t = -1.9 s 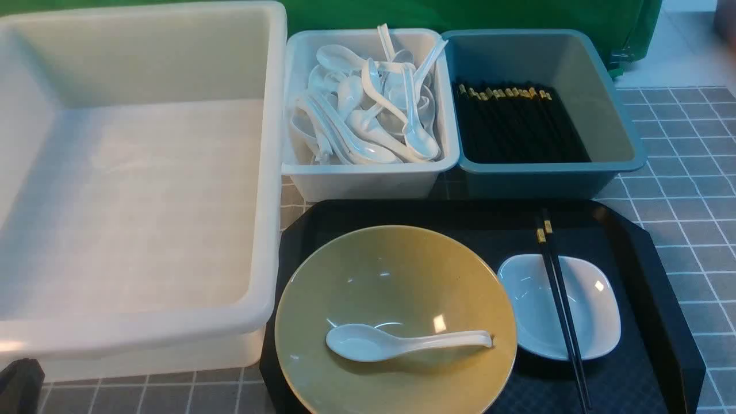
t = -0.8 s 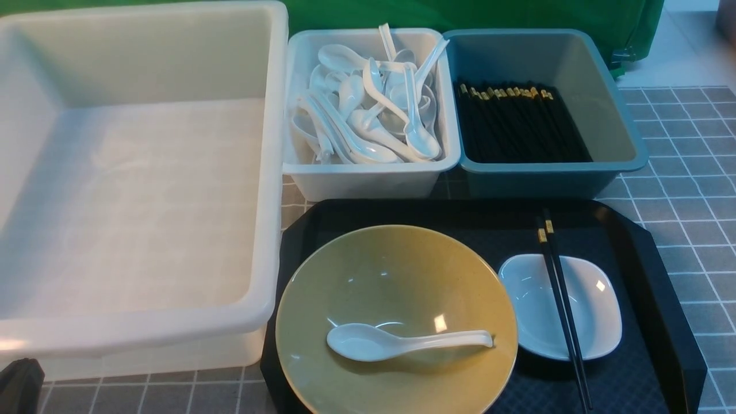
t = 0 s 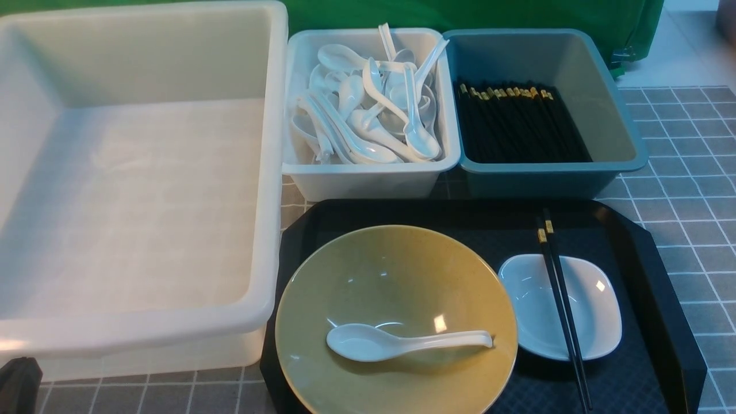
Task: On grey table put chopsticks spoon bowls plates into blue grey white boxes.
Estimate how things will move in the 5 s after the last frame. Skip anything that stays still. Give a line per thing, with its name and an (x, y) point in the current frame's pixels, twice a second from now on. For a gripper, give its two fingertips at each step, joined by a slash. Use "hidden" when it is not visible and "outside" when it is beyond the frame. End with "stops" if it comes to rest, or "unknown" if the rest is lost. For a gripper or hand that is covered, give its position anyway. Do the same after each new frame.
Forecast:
pair of black chopsticks: (563, 310) (563, 310) (563, 310) (563, 310) (563, 310) (563, 310) (565, 311) (573, 302) (591, 258) (573, 78) (535, 103)
robot's left gripper: (31, 369)/(31, 369) (25, 323)/(25, 323) (13, 314)/(13, 314) (36, 182)/(36, 182) (204, 189)/(204, 189) (370, 226)/(370, 226) (367, 227)/(367, 227) (366, 227)/(366, 227) (346, 210)/(346, 210) (401, 81)/(401, 81) (424, 41)/(424, 41)
robot's right gripper: outside outside outside outside (682, 274)/(685, 273) (573, 311)/(584, 305) (548, 309)/(591, 296) (555, 303)/(569, 298) (573, 274)/(585, 269) (554, 52)/(567, 50) (541, 66)/(558, 66)

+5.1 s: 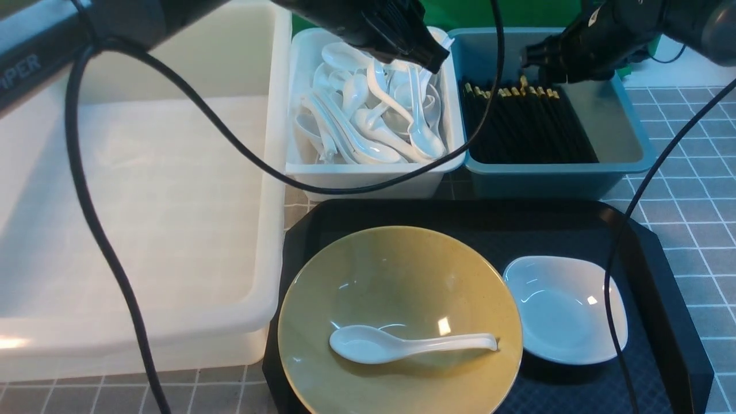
white soup spoon: (405, 343) (405, 343) (405, 343) (405, 343) (401, 256) (388, 133) (379, 50) (390, 84) stops
large yellow bowl: (397, 325) (397, 325) (397, 325) (397, 325) (397, 325) (397, 325) (397, 325) (397, 325) (397, 325) (401, 313) (380, 257)
robot's left gripper: (420, 42)/(420, 42) (278, 62)/(278, 62) (210, 279)/(210, 279) (220, 277)/(220, 277) (220, 272)/(220, 272) (248, 144)/(248, 144) (282, 81)/(282, 81) (297, 122)/(307, 129) (347, 193)/(380, 231) (378, 254)/(389, 266) (361, 131)/(362, 132)
robot's right gripper: (541, 80)/(567, 80) (529, 103)/(562, 84) (450, 277)/(463, 234) (448, 361)/(448, 318) (447, 352)/(446, 340) (422, 125)/(427, 113) (389, 73)/(403, 66) (422, 40)/(464, 14) outside (550, 121)/(565, 108) (543, 126)/(558, 113)

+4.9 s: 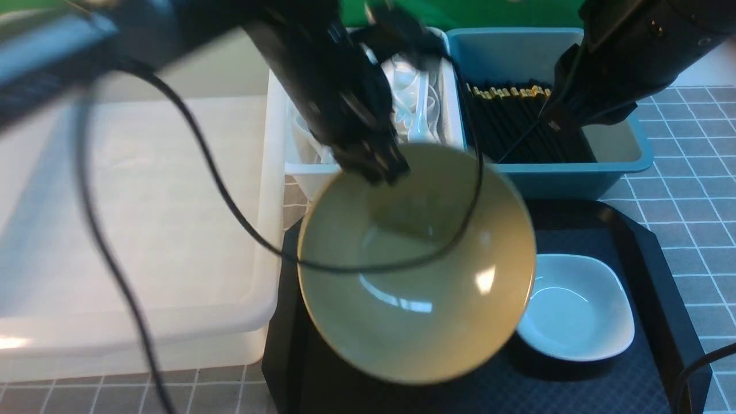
large yellow bowl: (416, 263) (235, 232) (53, 201) (49, 215) (45, 229) (44, 232) (44, 232) (44, 232) hidden (44, 232) (44, 232)
small white dish: (568, 307) (568, 307) (568, 307) (568, 307) (568, 307) (568, 307) (568, 307) (568, 307) (555, 285) (461, 83) (251, 68)
robot's left gripper: (380, 171)/(381, 172) (9, 39)/(10, 39) outside outside outside (256, 115)/(280, 124) (491, 258)/(519, 288) (511, 248)/(554, 276) (527, 281)/(538, 287) (429, 47)/(430, 47) outside
robot's right gripper: (550, 126)/(565, 113) (440, 135)/(452, 117) (413, 123)/(425, 103) (412, 122)/(425, 100) (424, 131)/(436, 109) (545, 148)/(564, 128) outside outside outside (665, 247)/(668, 244) (429, 171)/(431, 168)

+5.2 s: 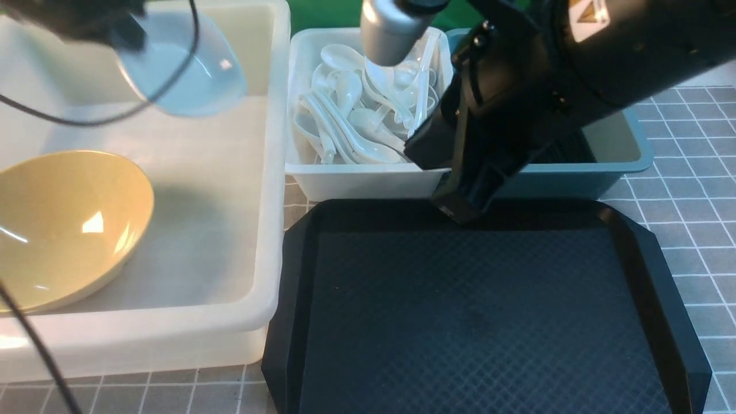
small white dish: (181, 63) (224, 148) (221, 151) stops
robot's left gripper: (145, 40)/(146, 40) (204, 128)/(215, 131) (136, 29)/(183, 42) outside (15, 230)/(15, 230) outside outside stops
robot's right gripper: (419, 159)/(422, 155) (420, 136)/(422, 132) (465, 143)/(467, 139) (605, 101)/(610, 95) (662, 150)/(669, 141) (699, 168)/(706, 159) (693, 174)/(701, 164) (694, 208)/(698, 203) outside outside outside

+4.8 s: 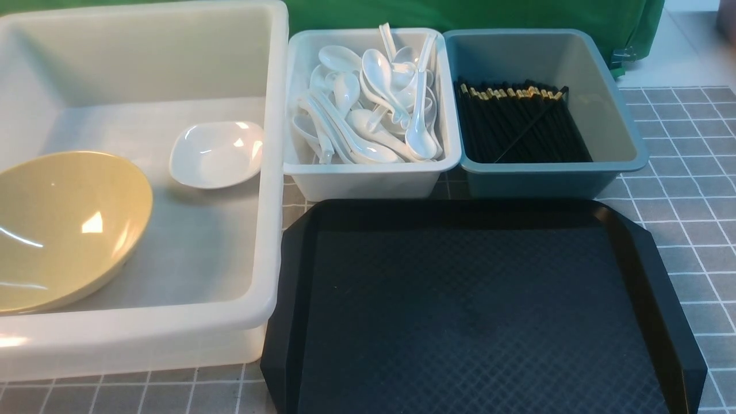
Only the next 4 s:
robot's left gripper: outside outside outside outside (44, 369)/(44, 369) stops

